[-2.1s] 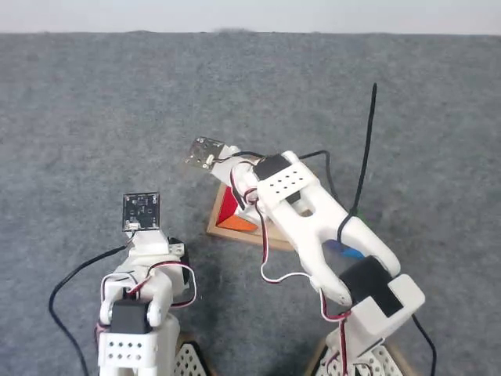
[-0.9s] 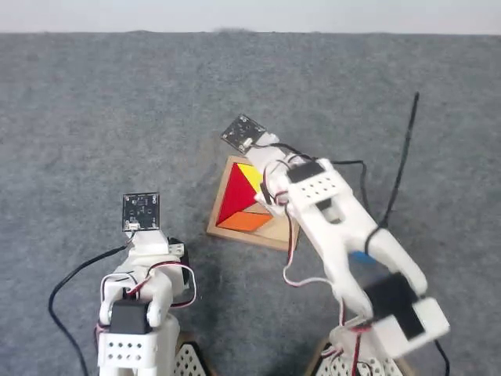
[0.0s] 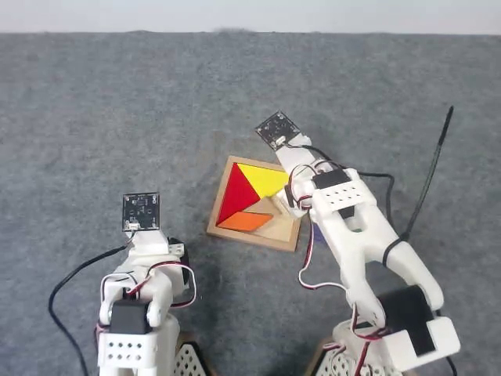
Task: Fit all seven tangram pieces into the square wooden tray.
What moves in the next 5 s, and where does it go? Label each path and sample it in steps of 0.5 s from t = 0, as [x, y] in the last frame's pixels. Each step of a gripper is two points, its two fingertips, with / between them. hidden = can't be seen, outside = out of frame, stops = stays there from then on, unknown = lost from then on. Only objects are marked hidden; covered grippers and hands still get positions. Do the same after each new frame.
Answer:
right gripper: [299, 200]/[304, 197] [298, 200]/[303, 197] [289, 207]/[294, 203] [279, 209]/[284, 205] [322, 206]/[334, 200] [337, 223]/[357, 210] [338, 237]/[362, 221] [340, 237]/[360, 223] [326, 224]/[346, 210] [295, 210]/[315, 195] [275, 205]/[294, 191]

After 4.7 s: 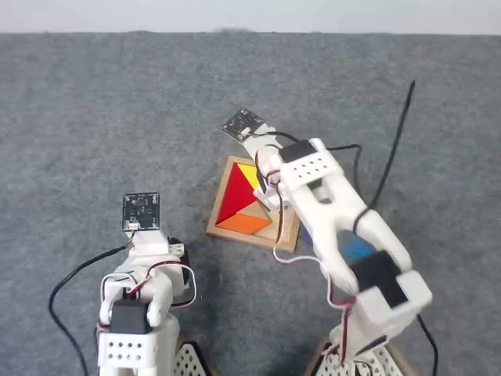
green square: hidden [283, 203] [274, 208] [272, 208] [275, 209] hidden hidden [276, 204] stops
right gripper: [276, 202]/[294, 187] [274, 208]/[293, 194] [264, 214]/[283, 199] [262, 215]/[283, 198] [261, 200]/[281, 184] [269, 204]/[283, 193] [279, 211]/[286, 205] [289, 204]/[294, 200] [296, 206]/[301, 203] [296, 201]/[302, 198] [334, 228]/[343, 220]

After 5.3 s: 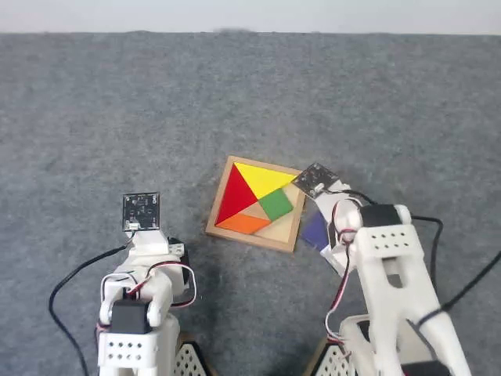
small blue triangle: hidden [358, 251] [358, 249] hidden [341, 217] [342, 219] [342, 220] hidden hidden hidden [283, 193]
right gripper: [346, 250]/[358, 240] [365, 263]/[379, 245] [360, 255]/[374, 237] [355, 231]/[369, 221] [338, 214]/[352, 206] [336, 217]/[349, 209] [331, 216]/[341, 207] [319, 209]/[328, 199] [308, 201]/[315, 190] [298, 195]/[303, 183] [290, 192]/[293, 179]

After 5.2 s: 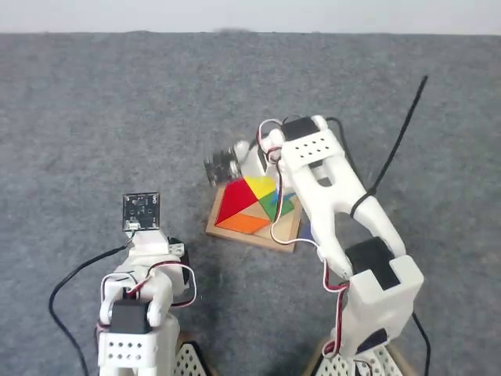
small blue triangle: [283, 193] [283, 193] [283, 193] [283, 193] [282, 193] [282, 193] hidden hidden hidden hidden [292, 189]
right gripper: [287, 191]/[289, 178] [292, 194]/[296, 184] [296, 198]/[304, 191] [304, 200]/[311, 196] [304, 194]/[310, 192] [290, 193]/[295, 190] [275, 203]/[280, 199] [280, 205]/[284, 202] [288, 201]/[293, 198] [295, 198]/[301, 195] [303, 195]/[308, 193]

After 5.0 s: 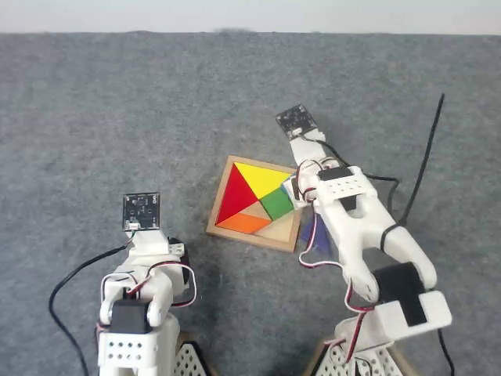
purple triangle: [317, 233] [317, 233] [317, 233] [317, 233] [317, 233] hidden [320, 234] [323, 225] [326, 217] stops
right gripper: [303, 195]/[308, 193] [298, 195]/[304, 192] [295, 188]/[301, 185] [306, 213]/[311, 209] [314, 233]/[320, 229] [318, 234]/[324, 230] [341, 231]/[347, 229] [345, 225]/[351, 222] [348, 219]/[355, 216] [345, 195]/[351, 193] [325, 198]/[331, 195]

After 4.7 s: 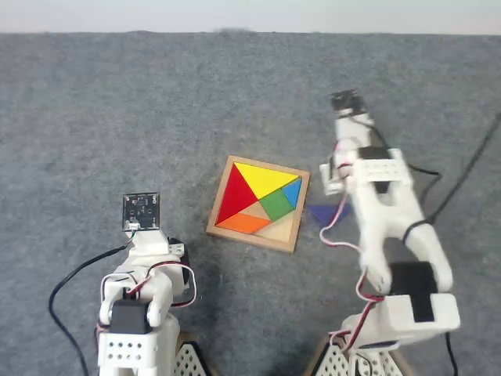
purple triangle: [328, 214] [327, 215] hidden hidden hidden hidden hidden [323, 184] hidden hidden hidden
right gripper: [338, 188]/[344, 186] [316, 204]/[323, 201] [326, 216]/[341, 210] [334, 226]/[357, 218] [335, 232]/[359, 225] [339, 233]/[358, 228] [335, 218]/[350, 213] [308, 204]/[323, 198] [286, 215]/[300, 208] [277, 215]/[292, 206] [266, 215]/[284, 203]

